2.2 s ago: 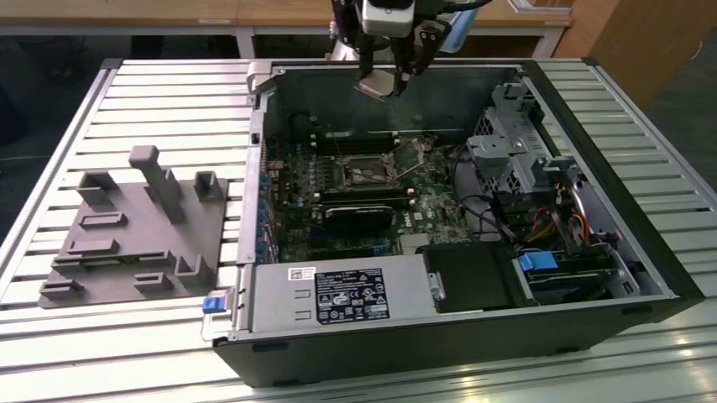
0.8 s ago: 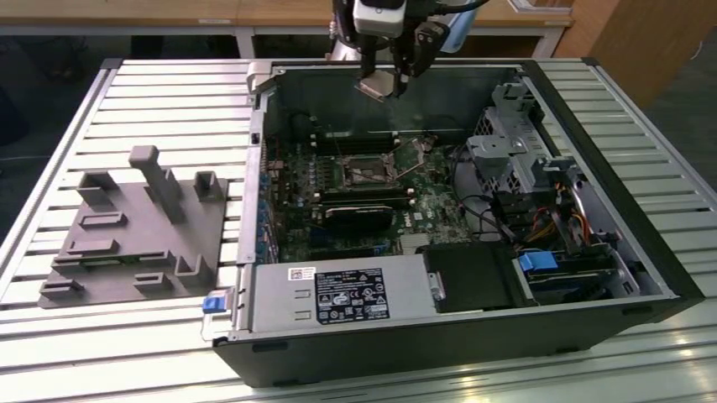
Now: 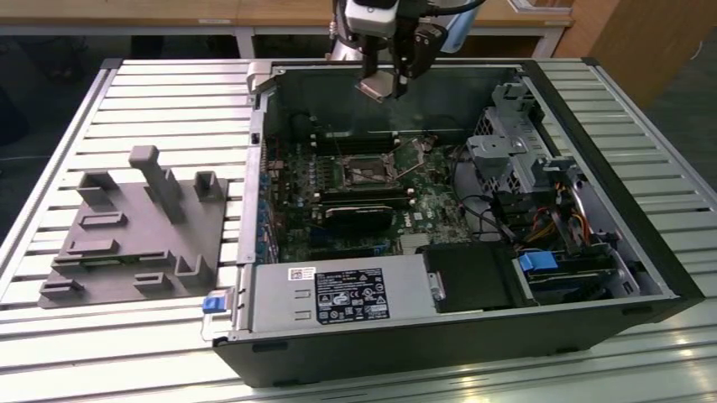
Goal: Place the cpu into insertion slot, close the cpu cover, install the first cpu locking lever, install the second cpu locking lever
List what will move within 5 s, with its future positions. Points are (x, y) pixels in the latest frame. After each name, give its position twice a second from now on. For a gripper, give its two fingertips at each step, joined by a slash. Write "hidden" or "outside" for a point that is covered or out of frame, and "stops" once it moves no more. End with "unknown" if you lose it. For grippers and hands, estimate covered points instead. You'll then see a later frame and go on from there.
square silver CPU: (379, 85) (379, 86) (379, 87) (379, 88) (379, 89) (379, 91) (379, 94) (379, 96) (379, 97) stops
gripper: (400, 120)/(374, 103) (400, 121)/(375, 103) (400, 122)/(377, 104) (399, 124)/(378, 104) (399, 125)/(378, 105) (399, 127)/(378, 107) (398, 130)/(378, 110) (398, 132)/(378, 111) (398, 134)/(378, 114) stops

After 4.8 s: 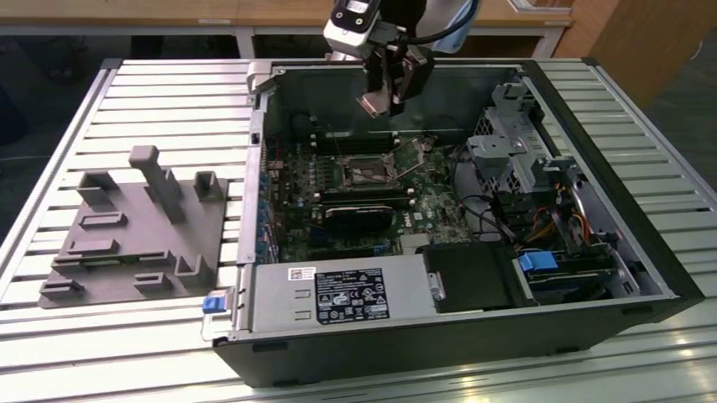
square silver CPU: (379, 102) (379, 104) (379, 106) (379, 108) (379, 110) (379, 113) (380, 117) (380, 121) (379, 124) (379, 128) (379, 131)
gripper: (398, 138)/(379, 118) (397, 140)/(379, 119) (397, 141)/(379, 121) (397, 143)/(379, 123) (398, 145)/(380, 125) (399, 148)/(381, 128) (398, 152)/(382, 131) (397, 156)/(384, 134) (395, 161)/(385, 138) (394, 166)/(386, 143) (393, 168)/(386, 145)

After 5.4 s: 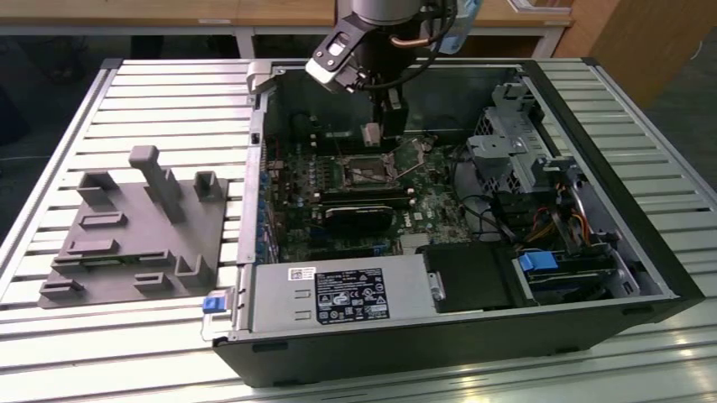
square silver CPU: (379, 134) (378, 136) (378, 139) (377, 140) (376, 142) (376, 143) (376, 144) stops
gripper: (393, 170)/(386, 147) (391, 173)/(385, 150) (391, 175)/(384, 152) (391, 176)/(384, 153) (391, 177)/(384, 155) (391, 178)/(384, 156) (391, 180)/(384, 157) (391, 181)/(384, 159) stops

